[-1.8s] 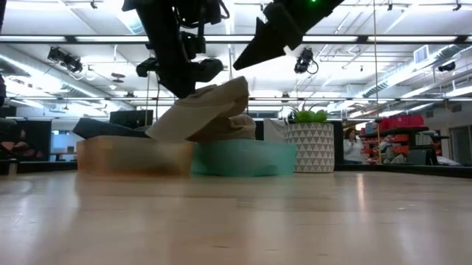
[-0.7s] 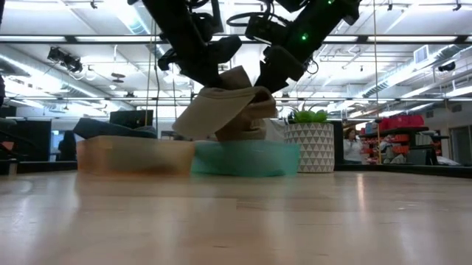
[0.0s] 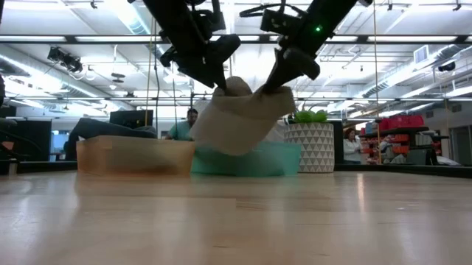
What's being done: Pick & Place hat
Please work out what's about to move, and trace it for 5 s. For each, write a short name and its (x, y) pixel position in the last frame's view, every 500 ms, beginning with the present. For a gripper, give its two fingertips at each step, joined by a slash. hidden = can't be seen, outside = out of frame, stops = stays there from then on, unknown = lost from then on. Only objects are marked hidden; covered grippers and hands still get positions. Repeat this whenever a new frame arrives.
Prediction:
beige baseball cap: (240, 114) (241, 102) (240, 91) (237, 94) (232, 76) (231, 94) (230, 113) (229, 128) (231, 134) stops
robot's left gripper: (214, 87)/(224, 87) (239, 69)/(245, 74) (241, 78)/(245, 83) (240, 85)/(241, 85) (239, 67)/(240, 67) (241, 101)/(242, 101) (237, 133)/(238, 133) (244, 108)/(245, 108) (250, 122)/(250, 122) (254, 127)/(255, 127) (247, 98)/(256, 95)
robot's right gripper: (266, 91)/(266, 90) (273, 64)/(273, 64) (260, 58)/(260, 58) (260, 62)/(260, 61) (297, 88)/(297, 79) (314, 94)/(315, 86) stops

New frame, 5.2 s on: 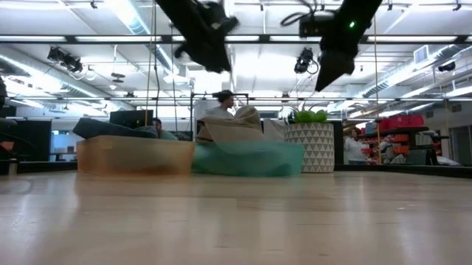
robot's left gripper: (225, 75)/(233, 74) (163, 55)/(166, 54) (149, 66)/(149, 63) (136, 65)/(134, 61) (131, 54)/(128, 49) (128, 59)/(123, 54) (124, 81)/(119, 78) stops
robot's right gripper: (316, 91)/(318, 83) (332, 46)/(335, 47) (345, 34)/(343, 43) (362, 45)/(359, 56) (369, 58)/(365, 67) (385, 52)/(373, 60) (392, 49)/(377, 59) stops

